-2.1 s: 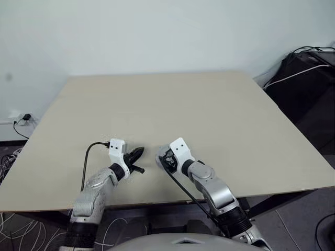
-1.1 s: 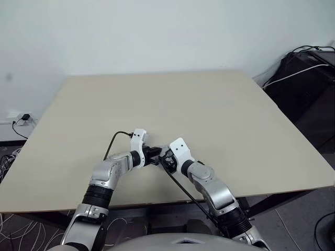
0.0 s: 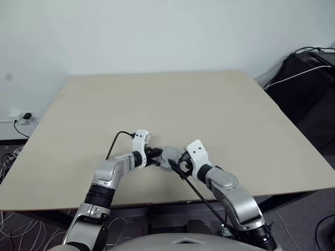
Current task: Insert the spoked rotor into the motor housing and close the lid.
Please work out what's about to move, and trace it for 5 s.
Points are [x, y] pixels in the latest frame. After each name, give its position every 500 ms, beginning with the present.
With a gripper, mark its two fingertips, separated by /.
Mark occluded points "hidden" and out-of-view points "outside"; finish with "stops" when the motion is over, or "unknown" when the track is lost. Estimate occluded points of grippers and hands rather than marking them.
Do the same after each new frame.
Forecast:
gray round motor housing: [170, 159] [170, 159] [169, 159] [168, 159] [166, 158] [164, 157] [165, 158] [167, 156] [169, 142] [158, 137] [149, 147]
gray round lid: [170, 156] [170, 156] [169, 156] [168, 156] [166, 155] [163, 154] [164, 154] [166, 152] [168, 137] [157, 133] [149, 143]
left gripper: [163, 150]/[162, 154] [164, 150]/[162, 154] [163, 150]/[162, 154] [161, 149]/[160, 154] [160, 149]/[159, 153] [156, 148]/[155, 152] [157, 143]/[156, 147] [154, 138]/[154, 140] [142, 153]/[141, 159] [141, 150]/[140, 159] [142, 147]/[144, 159]
right gripper: [168, 159]/[185, 148] [176, 153]/[185, 153] [177, 152]/[180, 156] [173, 152]/[177, 159] [168, 152]/[175, 164] [169, 155]/[173, 163] [170, 156]/[173, 163] [173, 154]/[176, 162] [175, 139]/[178, 148] [165, 135]/[169, 145] [158, 145]/[162, 154]

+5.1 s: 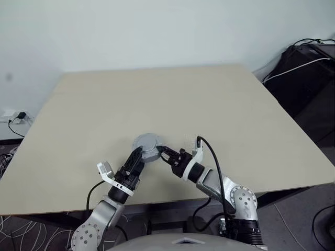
gray round motor housing: [148, 149] [145, 155] [137, 151] [127, 145] [115, 136] [113, 131] [117, 130] [117, 134] [117, 137] stops
gray round lid: [147, 145] [145, 151] [137, 149] [127, 143] [115, 133] [113, 128] [117, 127] [117, 131] [117, 134] stops
left gripper: [142, 146]/[144, 158] [144, 145]/[144, 157] [137, 143]/[136, 153] [127, 139]/[127, 149] [115, 129]/[115, 138] [114, 124]/[113, 132] [118, 122]/[116, 131] [121, 134]/[120, 141] [118, 149]/[125, 152] [109, 157]/[128, 160] [110, 157]/[124, 159]
right gripper: [157, 146]/[161, 155] [154, 152]/[159, 161] [159, 149]/[163, 158] [165, 145]/[169, 152] [171, 155]/[183, 151] [176, 169]/[193, 154] [178, 173]/[195, 158] [177, 173]/[193, 158] [175, 170]/[192, 156] [175, 163]/[193, 151] [182, 157]/[193, 151]

